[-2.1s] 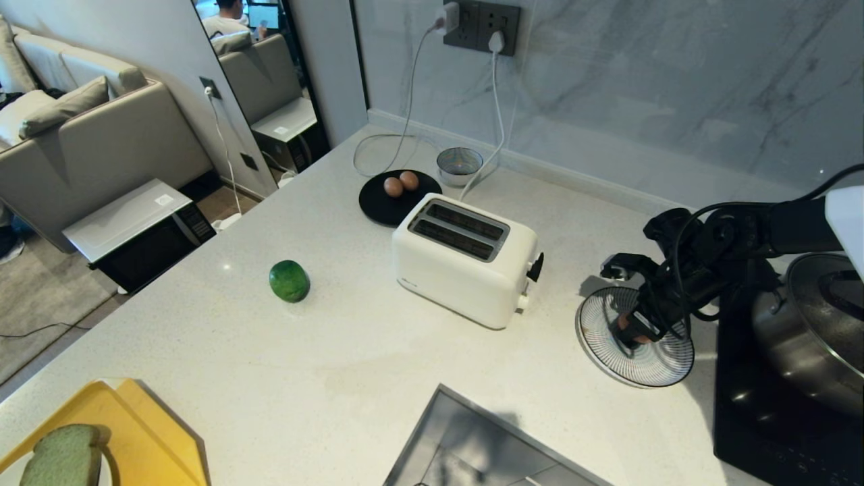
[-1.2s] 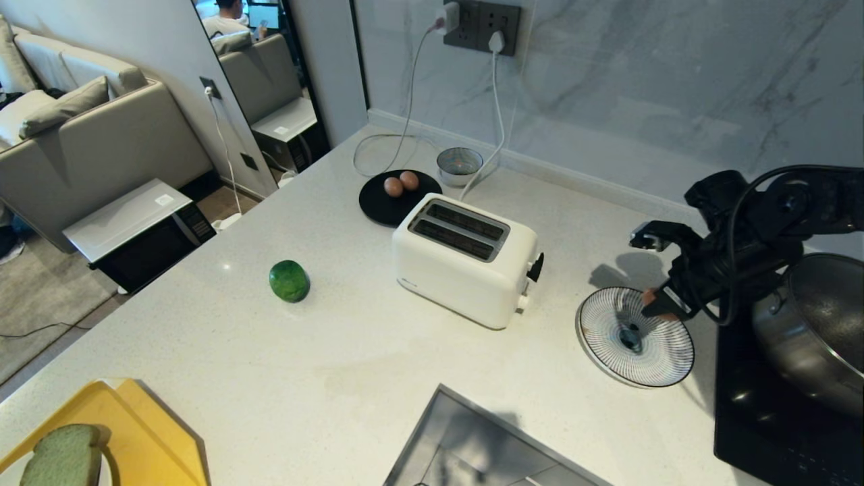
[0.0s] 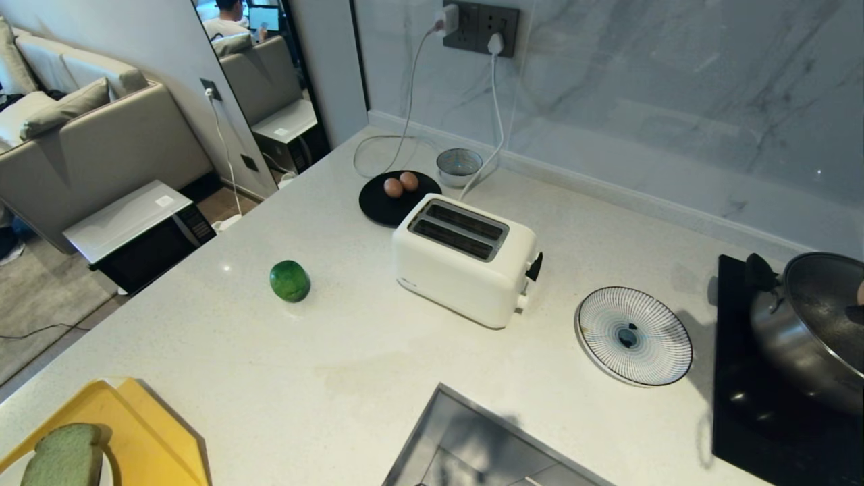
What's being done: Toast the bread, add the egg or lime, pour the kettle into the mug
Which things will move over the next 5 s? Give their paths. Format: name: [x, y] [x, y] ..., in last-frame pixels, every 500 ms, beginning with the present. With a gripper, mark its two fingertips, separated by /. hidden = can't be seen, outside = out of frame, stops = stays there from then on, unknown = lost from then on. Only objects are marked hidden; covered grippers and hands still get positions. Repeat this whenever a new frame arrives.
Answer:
brown egg: [861, 294] hidden hidden hidden hidden [844, 285] [815, 296] [739, 317] [614, 333] [532, 333] [510, 332]
black kettle: hidden hidden hidden [62, 368] [135, 319] [228, 271] [319, 242] [335, 242] stops
robot's right gripper: [853, 310]/outside [860, 306]/outside [861, 308]/outside [859, 307]/outside [838, 307]/outside [815, 301]/[843, 274] [789, 307]/[813, 279] [710, 334]/[725, 300] [598, 348]/[610, 316] [516, 353]/[527, 323] [496, 346]/[507, 319]

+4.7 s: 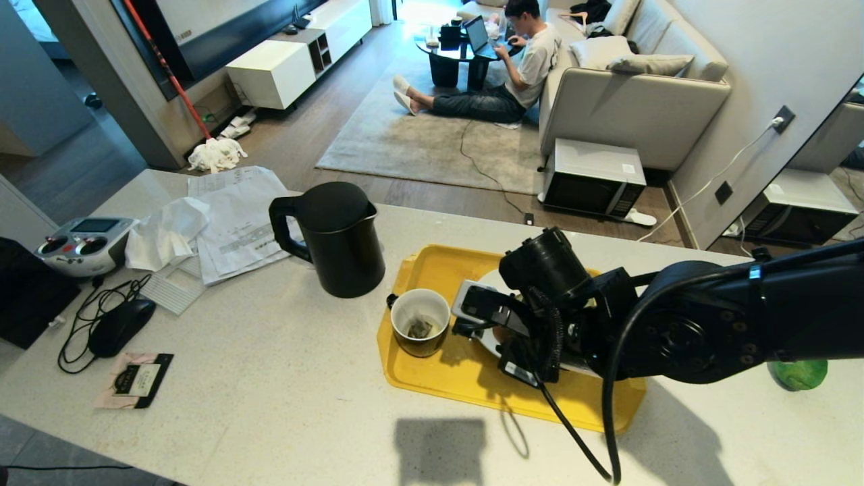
robot's right gripper: [502, 346]/[513, 318] [501, 345]/[512, 319] [500, 344]/[511, 320] [501, 341]/[512, 319] [506, 340]/[517, 317] [501, 343]/[522, 302] [507, 314]/[539, 265] [582, 255]/[610, 224] [719, 200]/[721, 199] outside outside

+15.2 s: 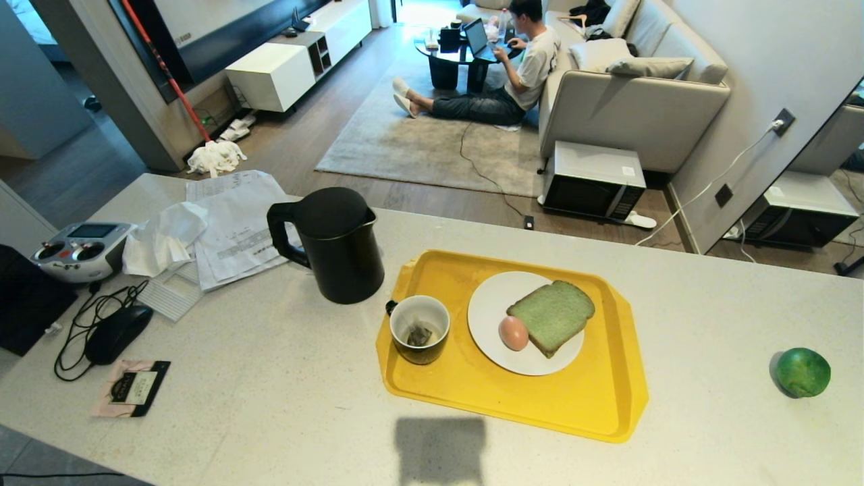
robot's left gripper: outside outside outside [61, 284]/[63, 284] [130, 272]/[132, 272] [142, 283]/[160, 284] [160, 259]/[201, 267] [217, 244]/[259, 257] [243, 230]/[285, 245] [259, 225]/[300, 241] [263, 220]/[306, 236]

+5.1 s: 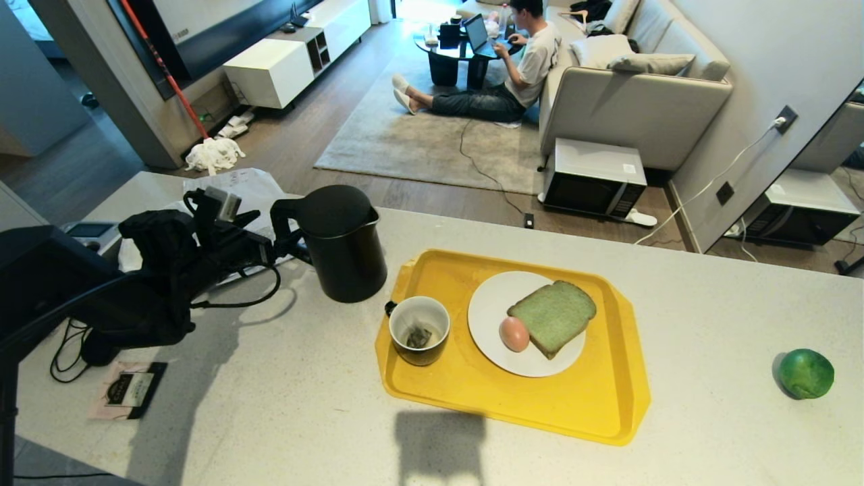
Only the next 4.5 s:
black kettle: [337, 242] [337, 242] [337, 242] [337, 242] [335, 241] [326, 240] [318, 226] [318, 193] [320, 166] [328, 148]
robot's left gripper: [262, 217]/[304, 232] [258, 211]/[302, 226] [259, 211]/[302, 226] [263, 208]/[306, 222] [273, 208]/[306, 219] [285, 209]/[295, 212] [280, 188]/[290, 190] [268, 145]/[279, 147] [284, 118]/[295, 122] [286, 95]/[299, 100]

